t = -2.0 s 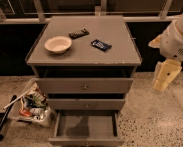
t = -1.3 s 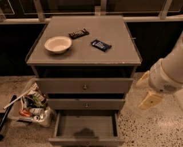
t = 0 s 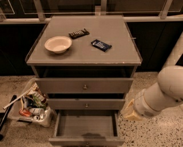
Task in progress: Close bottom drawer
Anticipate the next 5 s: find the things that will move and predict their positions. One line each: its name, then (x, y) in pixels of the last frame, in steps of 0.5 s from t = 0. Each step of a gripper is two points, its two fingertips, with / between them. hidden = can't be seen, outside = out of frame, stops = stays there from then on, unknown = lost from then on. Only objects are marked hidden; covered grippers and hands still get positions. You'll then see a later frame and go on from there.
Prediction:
robot gripper with yellow fingers: (124, 112)/(124, 117) (118, 116)/(117, 120) (116, 118)/(115, 121) (116, 119)/(116, 123) (118, 123)/(118, 127) (120, 128)/(120, 131) (120, 129)/(119, 132) (119, 128)/(117, 132) (115, 131)/(114, 134) (111, 133)/(110, 136) (108, 136)/(108, 138)

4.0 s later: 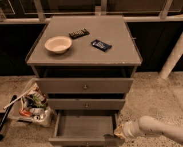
grey wooden drawer with knob: (87, 128) (87, 128) (87, 128) (87, 128) (87, 128) (87, 128) (87, 128) (87, 128) (87, 127) (87, 121) (87, 118)
robot gripper with yellow fingers: (115, 131)/(114, 134) (111, 133)/(110, 136) (108, 136)/(108, 138) (107, 139)/(106, 141) (106, 141)/(106, 144) (106, 143)/(106, 146) (106, 143)/(106, 146) (106, 143)/(106, 146) (106, 142)/(106, 146) (106, 133)/(105, 146) (104, 129)/(103, 140)

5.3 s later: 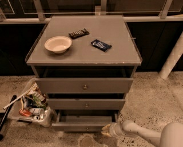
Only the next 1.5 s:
robot gripper with yellow fingers: (102, 129)/(102, 133) (103, 126)/(102, 129) stops

